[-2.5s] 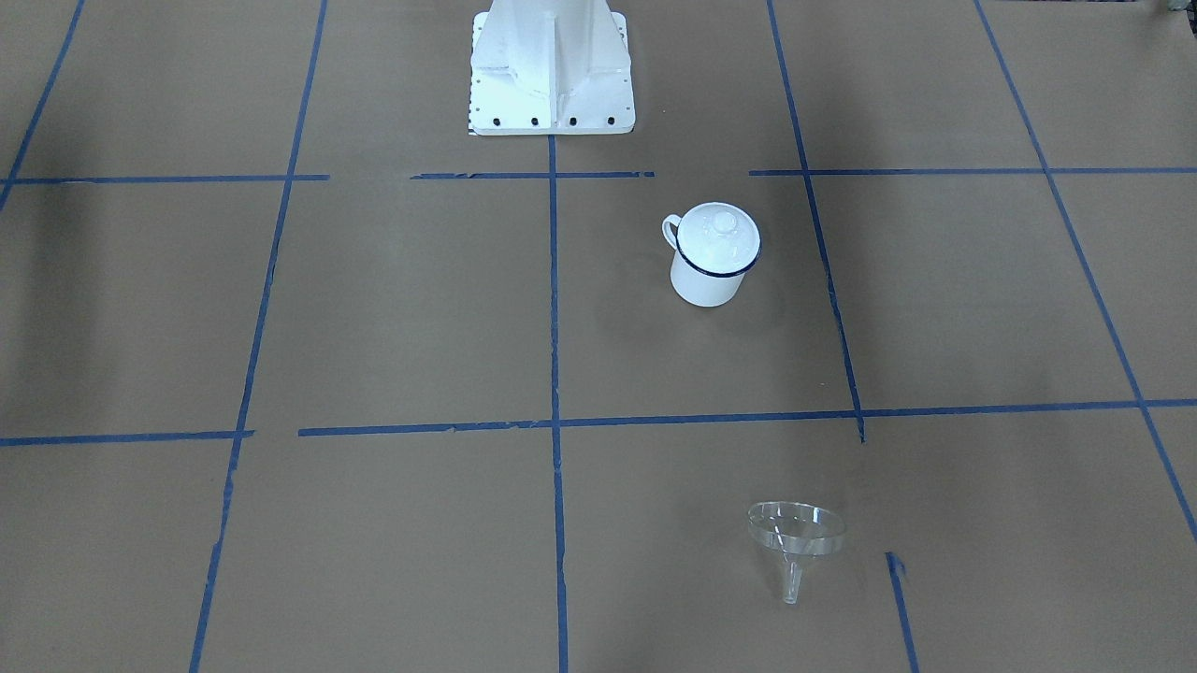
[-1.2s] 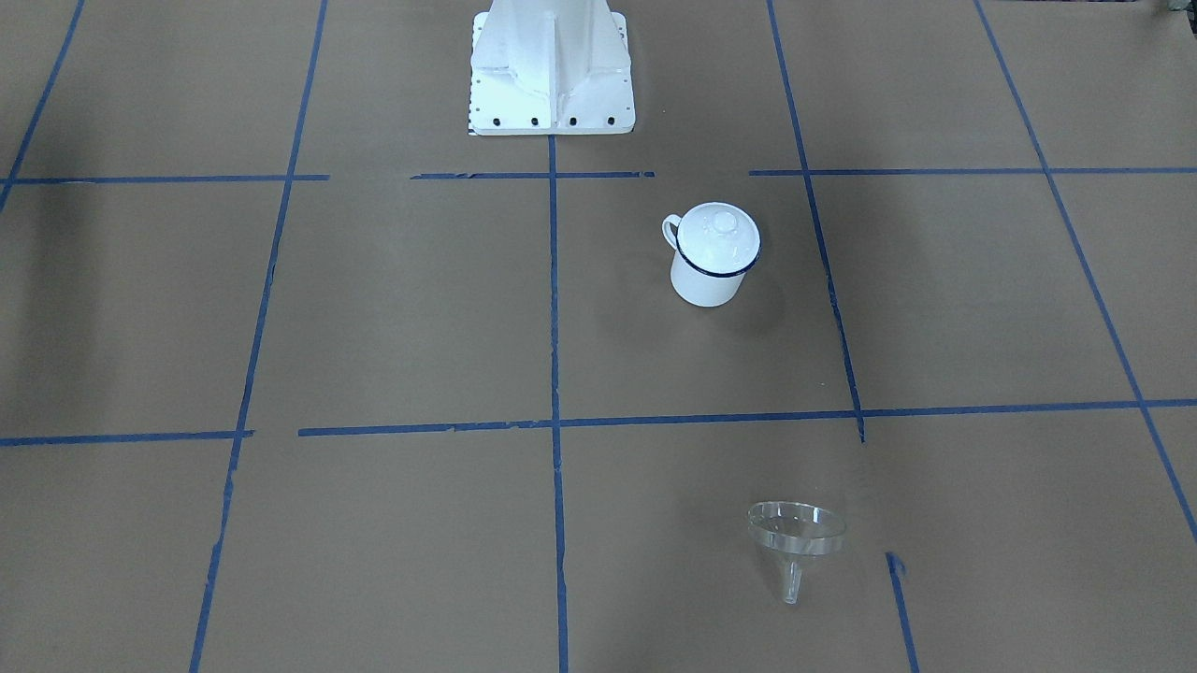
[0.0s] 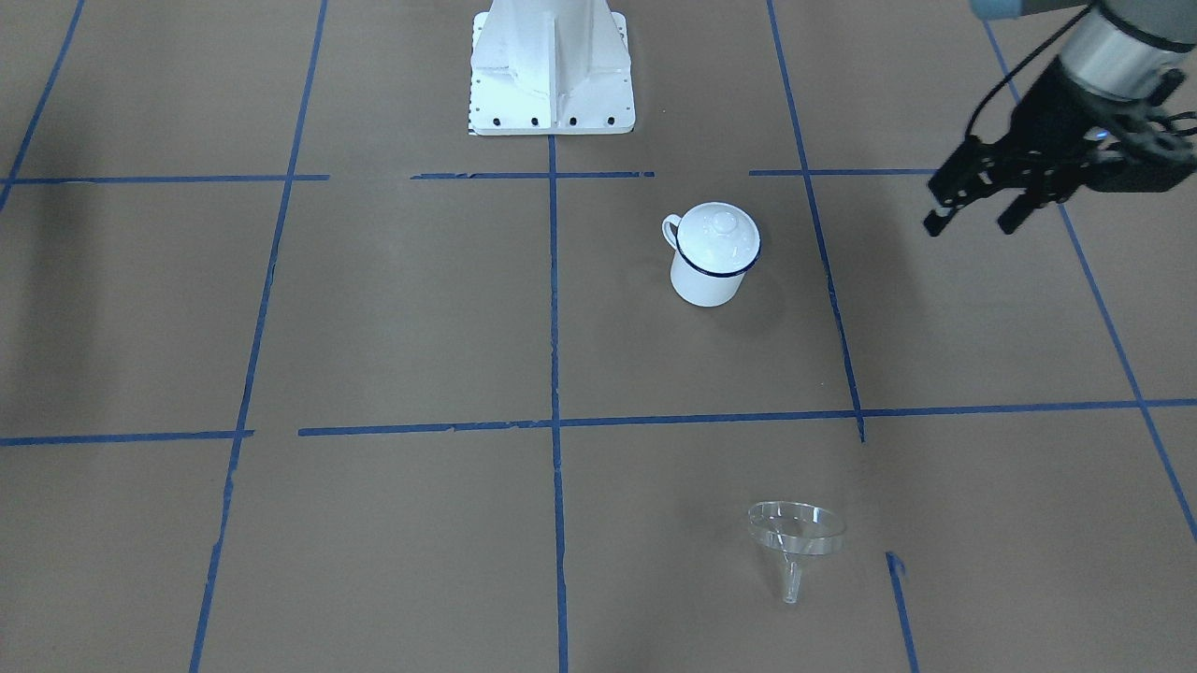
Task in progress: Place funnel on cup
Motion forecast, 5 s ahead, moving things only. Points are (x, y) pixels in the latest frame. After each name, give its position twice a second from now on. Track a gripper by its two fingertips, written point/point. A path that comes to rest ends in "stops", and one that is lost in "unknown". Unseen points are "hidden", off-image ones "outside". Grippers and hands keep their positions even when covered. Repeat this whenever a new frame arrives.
white round lid: (718, 236) (718, 236) (718, 236) (718, 236) (718, 236) (718, 236) (718, 236) (719, 234) (719, 233) (721, 232) (755, 223)
robot's left gripper: (1006, 230)/(937, 231) (825, 218)/(758, 233) (777, 211)/(714, 230) (759, 221)/(697, 237) (756, 226)/(697, 241) (755, 226)/(698, 240) (755, 225)/(698, 239) (752, 224)/(697, 237) (737, 230)/(712, 236) (741, 221)/(717, 226) (796, 174)/(769, 177)

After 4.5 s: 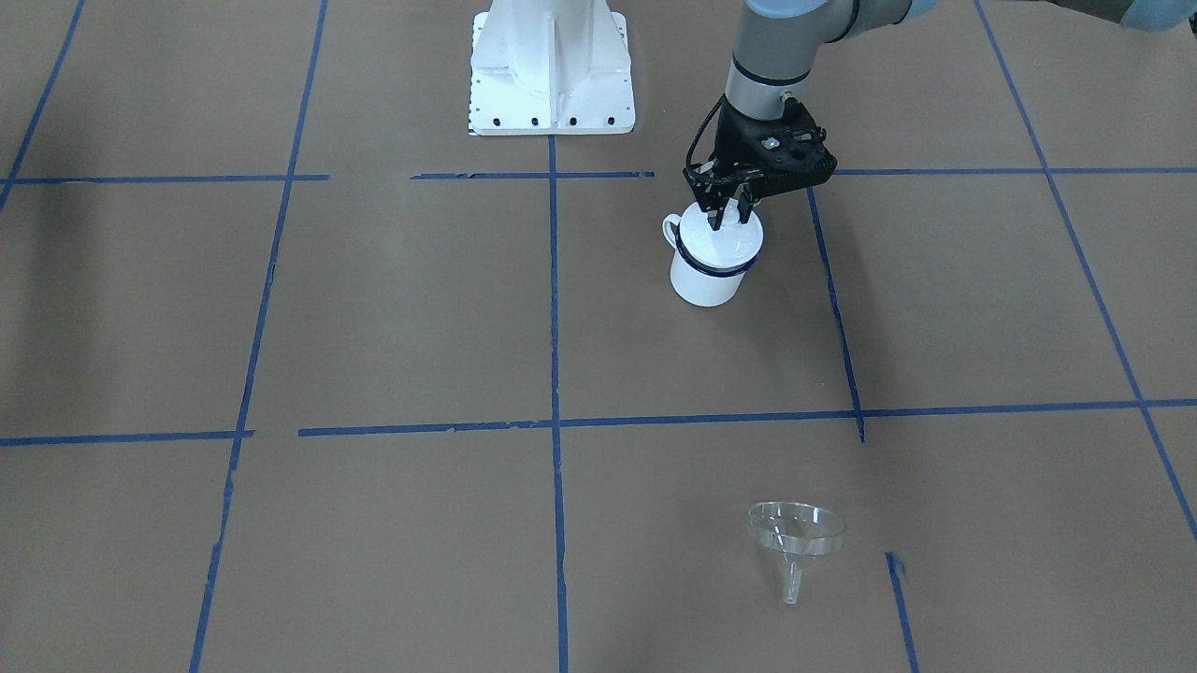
white round lid: (720, 232) (754, 223) (788, 215) (804, 212) (795, 219) (786, 227) stops
robot's left gripper: (741, 222)/(717, 227) (793, 176)/(766, 179) (848, 170)/(823, 172) (817, 211)/(796, 214) (808, 220)/(787, 223) (809, 218)/(770, 223) (832, 204)/(775, 210) (839, 228)/(791, 240) (800, 336)/(777, 358) (801, 453)/(809, 487) (801, 510)/(816, 545)

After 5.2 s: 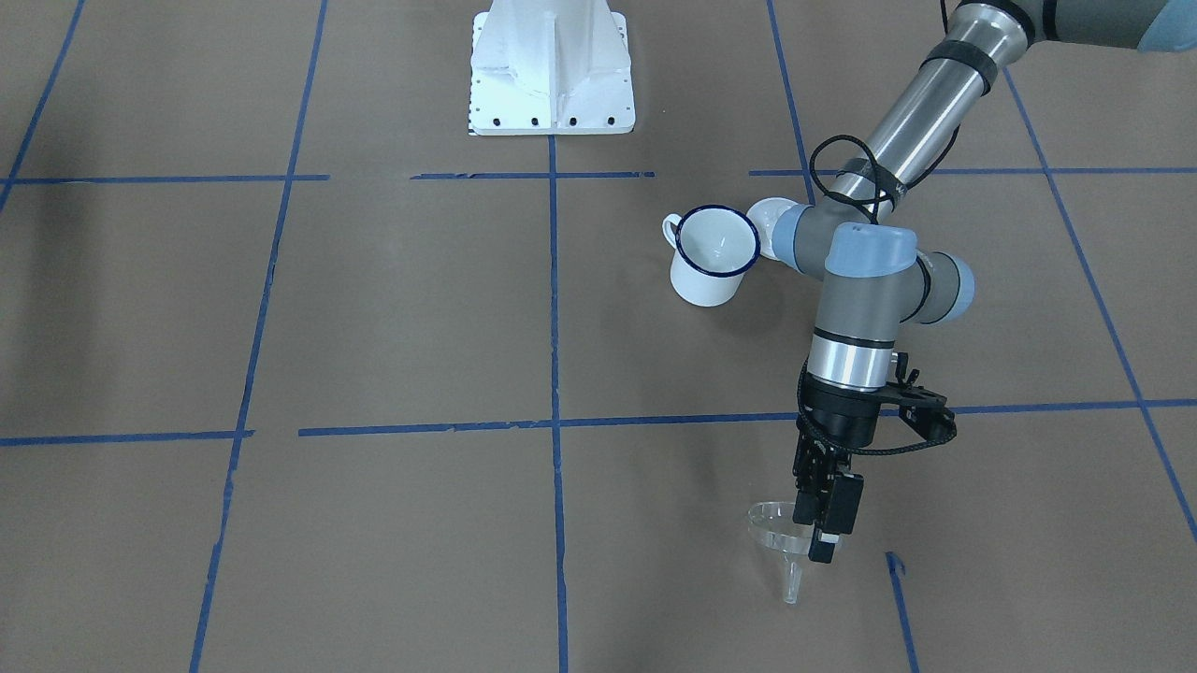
clear funnel: (795, 540) (795, 548) (795, 555) (788, 481) (779, 370) (761, 312) (743, 257) (726, 206) (723, 216) (721, 225) (720, 231)
robot's left gripper: (805, 522)/(820, 556) (806, 537)/(817, 561) (809, 551)/(810, 553) (802, 527)/(802, 528) (772, 372)/(771, 374) (761, 273)/(759, 275) (721, 214)/(718, 215) (691, 201)/(688, 202) (685, 225)/(683, 226) (683, 237)/(680, 238) (684, 238)/(682, 239)

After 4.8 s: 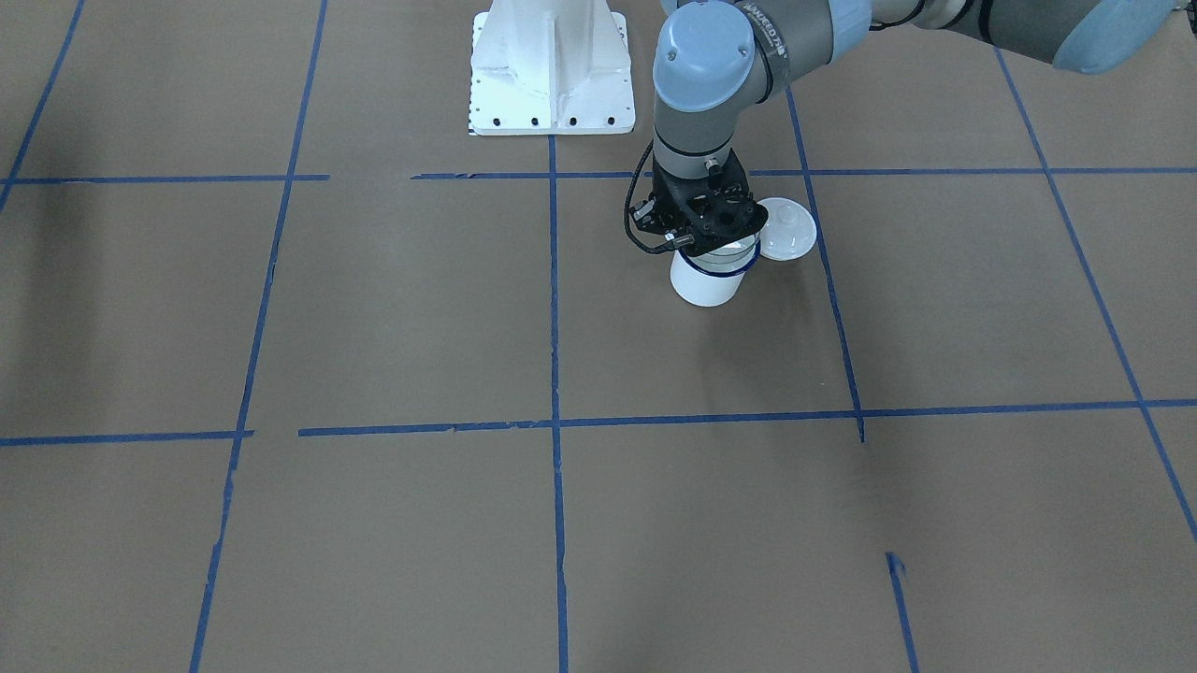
robot's left gripper: (683, 237)/(681, 238) (684, 238)/(682, 239) (685, 240)/(680, 243) (705, 231)/(665, 245) (795, 201)/(725, 208) (964, 224)/(889, 225) (1173, 206)/(1087, 202) outside outside stops

